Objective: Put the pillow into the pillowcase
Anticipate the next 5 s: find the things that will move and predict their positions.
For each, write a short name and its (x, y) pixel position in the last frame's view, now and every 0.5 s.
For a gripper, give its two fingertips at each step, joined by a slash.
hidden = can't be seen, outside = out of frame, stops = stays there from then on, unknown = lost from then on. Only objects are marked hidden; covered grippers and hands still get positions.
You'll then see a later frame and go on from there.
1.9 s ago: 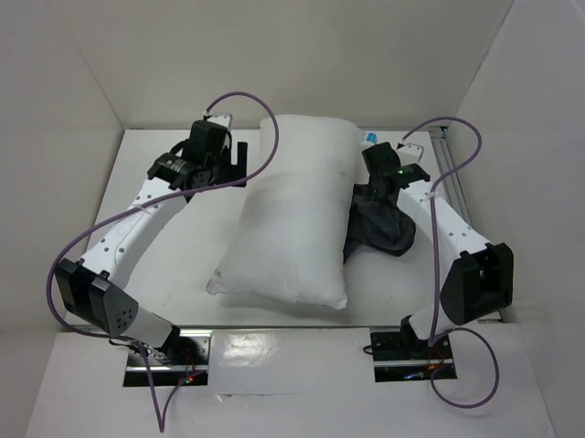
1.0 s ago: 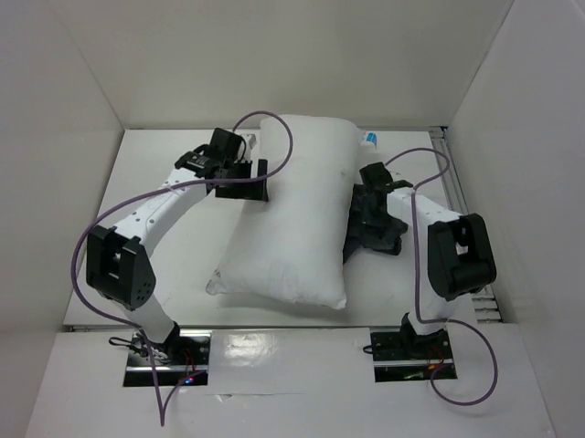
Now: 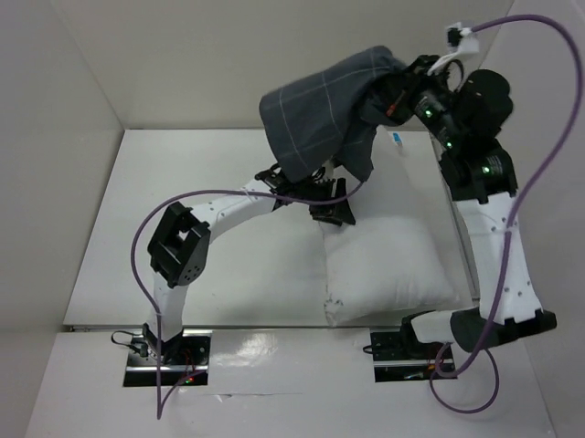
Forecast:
white pillow: (373, 231) (373, 231) (373, 231) (373, 231) (383, 223) (392, 215) (388, 216) (391, 215) (396, 214) (397, 213) (400, 212)
dark checked pillowcase: (331, 111) (296, 105) (290, 183) (267, 222) (271, 220) (274, 220) (270, 217) (263, 210) (248, 196) (234, 198) (231, 193)
robot's left gripper: (340, 222)/(353, 221) (238, 210)/(259, 202) (174, 214)/(190, 195) (219, 202)/(243, 195) (240, 226)/(265, 224) (270, 274)/(298, 277) (280, 271)/(291, 270) (270, 187)/(270, 187) (199, 110)/(199, 110) (186, 121)/(186, 121) (186, 120)/(186, 120)
robot's right gripper: (376, 74)/(376, 74) (344, 87)/(344, 87) (236, 183)/(255, 176) (344, 146)/(378, 150) (379, 201)/(379, 201) (384, 182)/(415, 189) (341, 206)/(372, 210) (372, 223)/(372, 223) (413, 201)/(418, 203) (296, 180)/(327, 173) (258, 210)/(279, 195)

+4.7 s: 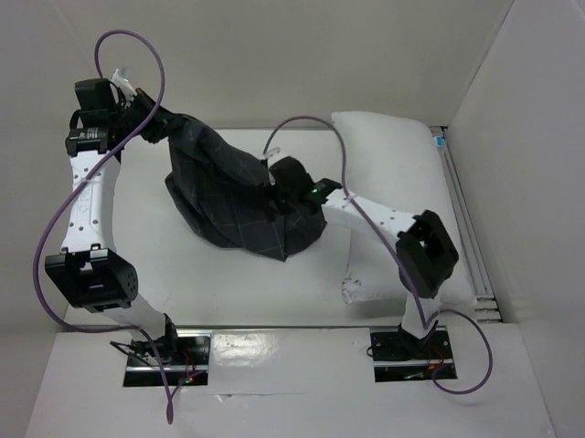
dark checked pillowcase: (234, 197) (229, 189) (232, 174) (249, 152) (233, 188) (238, 214) (241, 234) (241, 234) (238, 228) (233, 212) (234, 199)
robot's left gripper: (187, 121)/(187, 121) (186, 120)/(186, 120) (158, 85)/(158, 85) (110, 95)/(110, 95) (132, 64)/(132, 64) (159, 125)/(161, 122) (169, 144)/(192, 130) (197, 229)/(219, 219) (181, 226)/(196, 212) (174, 202)/(191, 187) (225, 221)/(252, 220)
robot's right gripper: (268, 210)/(294, 195) (267, 194)/(267, 194) (297, 112)/(297, 112) (390, 72)/(390, 72) (318, 27)/(318, 27) (276, 109)/(277, 109) (268, 127)/(294, 119) (282, 229)/(309, 221) (293, 235)/(295, 235) (265, 178)/(278, 176) (292, 162)/(320, 158)

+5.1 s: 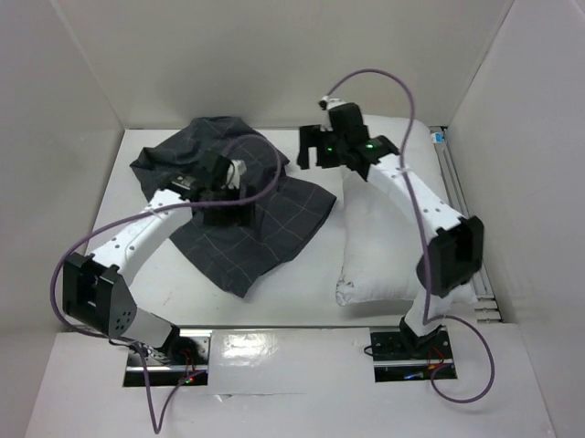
dark checked pillowcase: (234, 199) (234, 199) (233, 189) (231, 185) (230, 185) (230, 185) (230, 185) (230, 185) (230, 187) (232, 198) (232, 199)
robot's left gripper: (227, 226)/(255, 227) (240, 270)/(252, 273) (229, 214)/(229, 214) (227, 210)/(227, 210) (227, 210)/(227, 210) (228, 210)/(228, 210) (228, 209)/(228, 209) (226, 208)/(226, 208) (224, 211)/(224, 211) (208, 231)/(232, 230) (260, 235)/(285, 236)
robot's right gripper: (299, 161)/(327, 158) (333, 174)/(363, 173) (308, 207)/(335, 202) (308, 238)/(325, 236) (290, 230)/(310, 244) (276, 213)/(291, 231) (277, 217)/(295, 234) (272, 224)/(288, 240) (278, 214)/(278, 214) (289, 165)/(289, 165) (291, 169)/(291, 169)

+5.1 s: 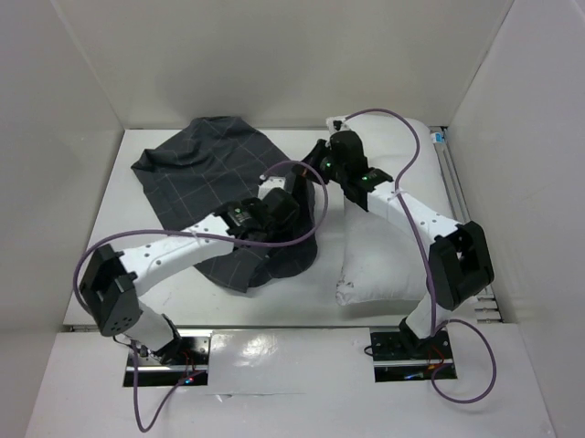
dark checked pillowcase: (232, 199) (234, 197) (237, 195) (242, 198) (242, 199) (241, 199) (241, 206) stops
robot's left gripper: (261, 234)/(286, 236) (266, 230)/(269, 230) (260, 184)/(260, 184) (256, 191)/(256, 191) (256, 185)/(256, 185) (257, 187)/(257, 187) (251, 186)/(251, 186) (247, 193)/(247, 193) (248, 196)/(248, 196) (241, 195)/(241, 195) (233, 223)/(233, 223)
robot's right gripper: (294, 168)/(294, 168) (301, 166)/(301, 166) (303, 170)/(303, 170) (298, 205)/(319, 206) (259, 282)/(279, 267) (258, 270)/(262, 267) (247, 289)/(249, 287) (275, 263)/(292, 251) (293, 248)/(320, 236) (307, 227)/(307, 227) (286, 199)/(286, 199)

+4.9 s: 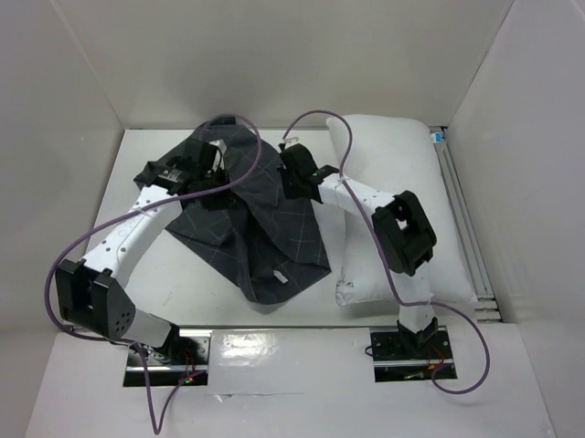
white pillow: (400, 212) (400, 212) (400, 212) (400, 212) (400, 212) (400, 212) (400, 212) (400, 212) (400, 212) (391, 216) (373, 225)
dark checked pillowcase: (242, 210) (242, 212) (223, 195) stops
robot's left gripper: (235, 206)/(235, 206) (232, 234)/(232, 234) (207, 189)/(207, 189) (231, 179)/(231, 179) (225, 173)/(225, 173) (218, 189)/(218, 189) (225, 206)/(226, 206) (241, 205)/(241, 205) (255, 189)/(255, 189) (255, 189)/(255, 189) (250, 182)/(250, 182)
robot's right gripper: (289, 192)/(289, 192) (280, 201)/(280, 201) (256, 177)/(256, 177) (258, 176)/(282, 169) (246, 233)/(268, 220) (277, 200)/(277, 200) (296, 185)/(296, 185) (300, 176)/(322, 175) (348, 147)/(380, 152) (372, 174)/(372, 174) (364, 191)/(364, 191)

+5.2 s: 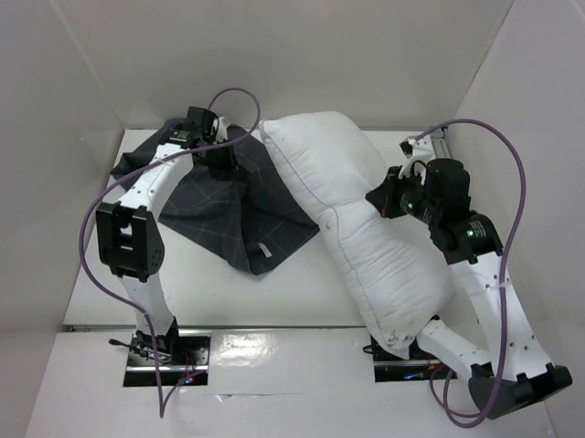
white pillow: (364, 230) (328, 255) (301, 249) (300, 249) (307, 236) (318, 219) (325, 207) (338, 208) (359, 214) (361, 234) (361, 234)
dark checked pillowcase: (220, 193) (210, 187) (206, 182) (205, 179) (201, 177) (197, 176) (194, 174) (199, 178) (208, 186) stops
robot's left gripper: (244, 179)/(244, 179) (239, 164)/(239, 164) (227, 162)/(227, 162) (219, 157)/(219, 157) (218, 157)/(218, 157) (214, 153)/(214, 153) (214, 154)/(214, 154) (212, 158)/(212, 158) (202, 189)/(202, 189) (204, 186)/(204, 186) (211, 162)/(211, 162)
robot's right gripper: (367, 196)/(367, 196) (332, 234)/(334, 233) (328, 223)/(351, 215) (346, 244)/(379, 248) (357, 258)/(357, 258) (381, 194)/(392, 195) (283, 182)/(316, 178) (284, 197)/(284, 197) (331, 217)/(331, 217) (307, 238)/(326, 229) (252, 195)/(277, 181)

